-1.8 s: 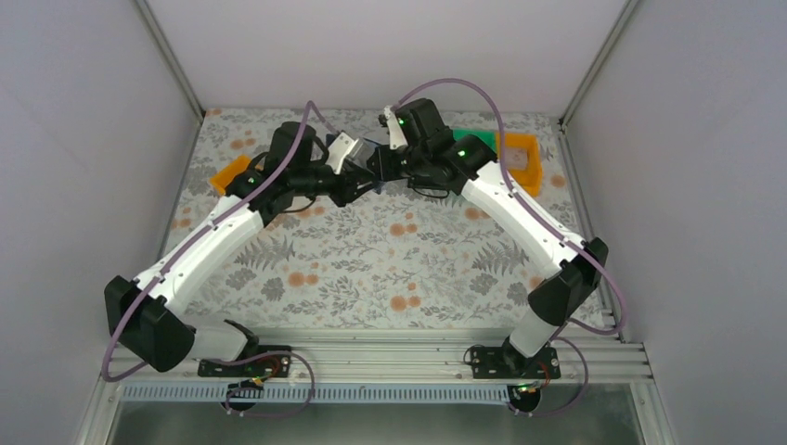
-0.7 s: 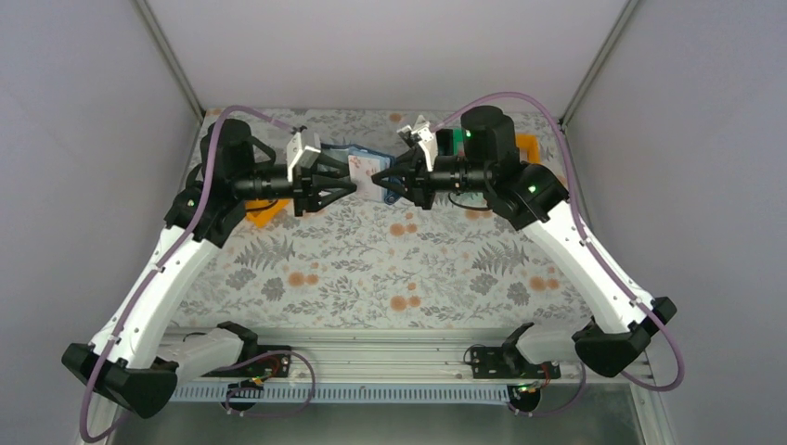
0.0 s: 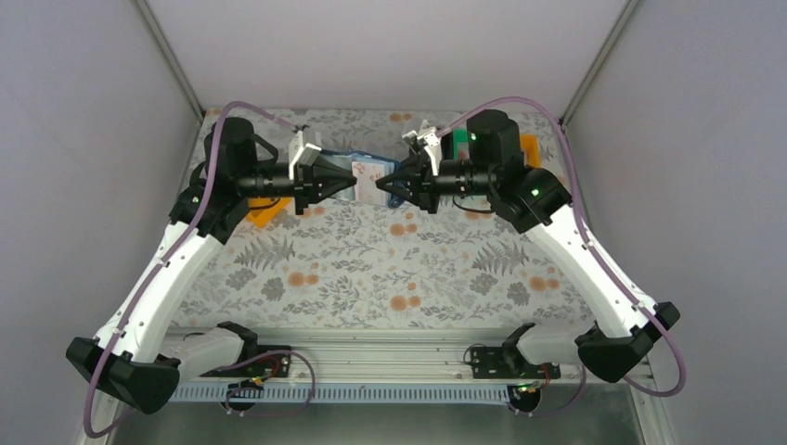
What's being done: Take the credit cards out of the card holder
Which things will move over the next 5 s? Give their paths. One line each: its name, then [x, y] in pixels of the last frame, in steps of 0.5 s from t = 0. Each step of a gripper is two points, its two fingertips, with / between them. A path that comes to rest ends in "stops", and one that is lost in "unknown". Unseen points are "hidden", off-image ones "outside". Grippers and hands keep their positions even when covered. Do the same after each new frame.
blue card holder: [363, 177] [364, 198] [365, 209] [364, 198] [366, 192] [366, 194] [366, 205] [367, 209] [369, 213] [376, 212] [383, 228]
pale pink patterned card: [370, 182] [372, 203] [373, 214] [372, 202] [370, 198] [370, 199] [371, 211] [368, 215] [367, 217] [361, 212] [335, 188]
robot's left gripper: [357, 181]/[357, 181] [358, 211]/[358, 211] [356, 215]/[356, 215] [359, 197]/[359, 210] [356, 185]/[353, 201] [358, 178]/[359, 186] [359, 194]/[359, 194] [354, 197]/[354, 197] [353, 201]/[353, 201] [349, 199]/[349, 199] [316, 169]/[316, 170]
robot's right gripper: [376, 183]/[377, 179] [376, 212]/[377, 208] [379, 214]/[380, 210] [375, 202]/[376, 199] [373, 202]/[373, 199] [371, 195]/[372, 192] [369, 209]/[371, 203] [375, 221]/[377, 212] [381, 216]/[381, 213] [391, 216]/[392, 213] [400, 223]/[401, 222]

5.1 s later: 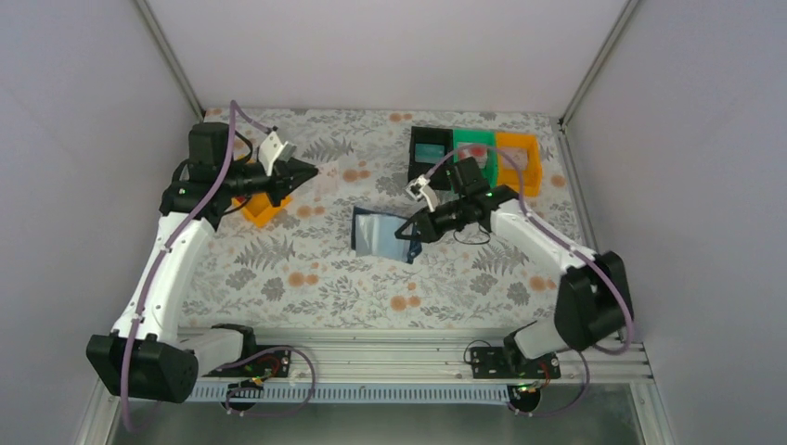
blue card holder: [385, 235] [377, 260] [374, 270] stops
pale pink patterned card: [326, 179] [345, 202] [352, 210] [353, 215] [355, 217] [359, 210] [424, 172] [515, 157] stops
robot's left gripper: [317, 171]/[317, 171] [337, 198]/[337, 198] [340, 200]/[340, 200] [342, 205]/[342, 205] [344, 206]/[344, 206] [344, 198]/[344, 198] [303, 166]/[332, 184] [264, 188]/[298, 194] [249, 194]/[283, 194] stops
robot's right gripper: [396, 235]/[397, 234] [385, 262]/[386, 262] [391, 242]/[407, 237] [373, 208]/[377, 181] [359, 221]/[359, 219] [361, 211]/[361, 211] [429, 173]/[429, 173] [535, 151]/[535, 151] [524, 154]/[524, 154] [516, 146]/[516, 147] [513, 145]/[513, 148]

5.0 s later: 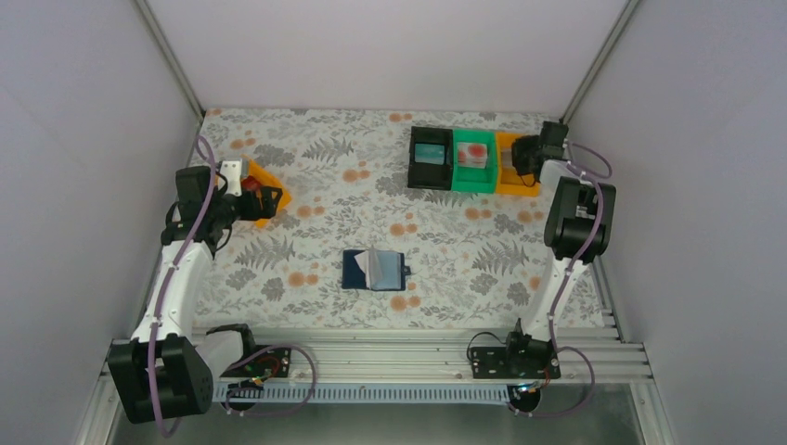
blue card holder: [374, 270] [374, 270] [374, 270] [374, 270] [374, 270] [368, 269] [363, 270] [368, 229] [369, 187] [371, 162] [371, 161]
robot's left gripper: [247, 192]/[280, 191] [248, 193]/[281, 192] [256, 192]/[286, 193] [322, 222]/[345, 230] [342, 265]/[362, 268] [351, 273]/[359, 274] [355, 273]/[355, 273] [368, 227]/[368, 227] [361, 179]/[361, 179] [359, 158]/[359, 158] [359, 159]/[359, 159]
robot's right gripper: [513, 144]/[513, 149] [513, 123]/[517, 155] [497, 118]/[510, 147] [396, 183]/[419, 189] [382, 263]/[396, 263] [378, 266]/[386, 266] [362, 266]/[371, 264] [405, 205]/[426, 192] [435, 186]/[441, 132] [406, 184]/[423, 144] [404, 170]/[422, 138]

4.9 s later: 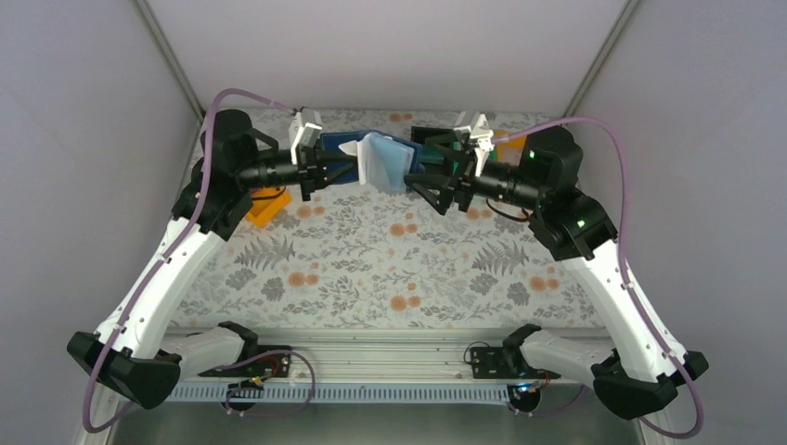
blue card holder: [371, 161] [371, 162] [375, 172] [369, 166] [362, 160] [366, 176] [366, 178] [360, 175] [362, 174] [362, 175] [363, 180]
robot's left gripper: [359, 160]/[359, 160] [360, 162]/[360, 162] [364, 175]/[364, 175] [366, 162]/[369, 187] [348, 143]/[367, 168] [360, 175]/[360, 176] [361, 181]/[361, 181] [358, 177]/[358, 177] [361, 180]/[361, 181] [357, 167]/[367, 195] [360, 182]/[360, 184]
robot's right gripper: [405, 176]/[426, 141] [403, 174]/[410, 156] [399, 170]/[403, 161] [384, 164]/[385, 161] [371, 160]/[374, 157] [390, 185]/[402, 166] [398, 182]/[404, 174] [386, 178]/[388, 175] [375, 172]/[376, 169] [361, 177]/[363, 174] [370, 181]/[375, 173]

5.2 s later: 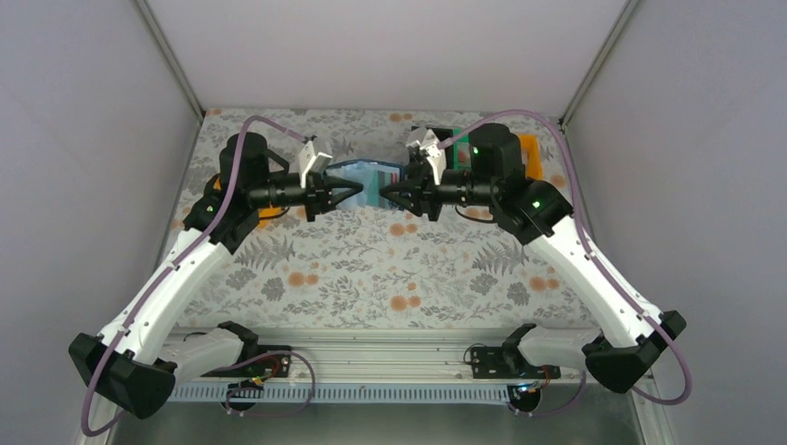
blue card holder: [365, 183] [363, 180] [360, 177] [358, 175] [368, 188] [360, 171] [355, 165] [354, 166] [352, 167] [354, 170] [357, 178]
teal striped card: [379, 187] [374, 183] [370, 179] [365, 175] [366, 192] [363, 176] [363, 168] [362, 168] [362, 170] [363, 174] [364, 184]
robot's left gripper: [360, 184]/[361, 186] [360, 185]/[361, 190] [338, 151]/[355, 176] [355, 178]/[360, 191] [342, 173]/[349, 193] [339, 165]/[344, 176] [331, 154]/[340, 168] [348, 167]/[353, 177] [352, 170]/[354, 177] [352, 172]/[352, 172] [352, 186]/[352, 186]
robot's right gripper: [382, 189]/[387, 178] [387, 190]/[388, 188] [415, 167]/[418, 166] [376, 177]/[378, 176] [382, 195]/[382, 192] [377, 182]/[378, 179] [383, 162]/[385, 161] [376, 170]/[377, 168] [374, 173]/[375, 170] [375, 173]/[376, 171] [371, 189]/[372, 183]

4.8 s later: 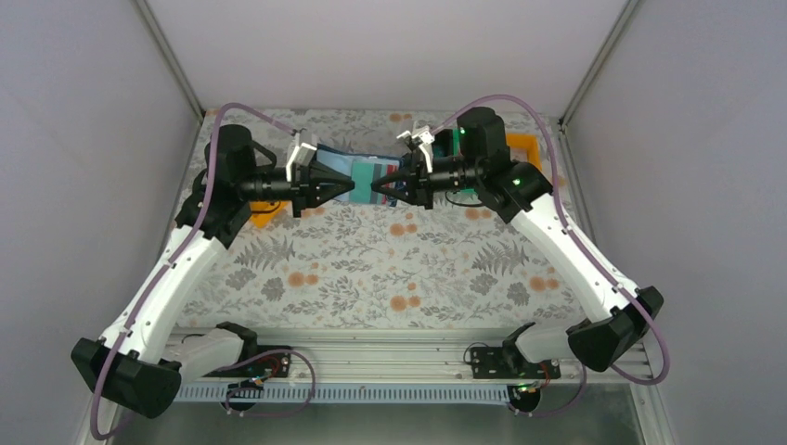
blue card holder: [358, 177] [355, 181] [353, 184] [352, 184] [353, 188] [357, 187] [354, 188] [353, 189] [358, 189] [356, 195] [352, 181]
teal striped card: [365, 183] [362, 188] [360, 191] [359, 190] [362, 195] [366, 194] [360, 194] [357, 193] [363, 196] [365, 200] [365, 184]
robot's left gripper: [353, 184]/[353, 184] [348, 189]/[348, 189] [347, 194]/[347, 194] [346, 193]/[346, 194] [346, 196]/[346, 196] [349, 195]/[349, 203] [353, 186]/[353, 199] [353, 188]/[353, 203] [320, 152]/[336, 192] [332, 178]/[335, 206] [333, 186]/[333, 187]
robot's right gripper: [372, 185]/[373, 180] [376, 194]/[377, 187] [378, 197]/[378, 195] [375, 197]/[375, 195] [381, 199]/[381, 196] [389, 197]/[389, 194] [375, 200]/[375, 198] [371, 200]/[371, 197] [380, 201]/[380, 198] [383, 206]/[382, 204] [386, 196]/[394, 175]

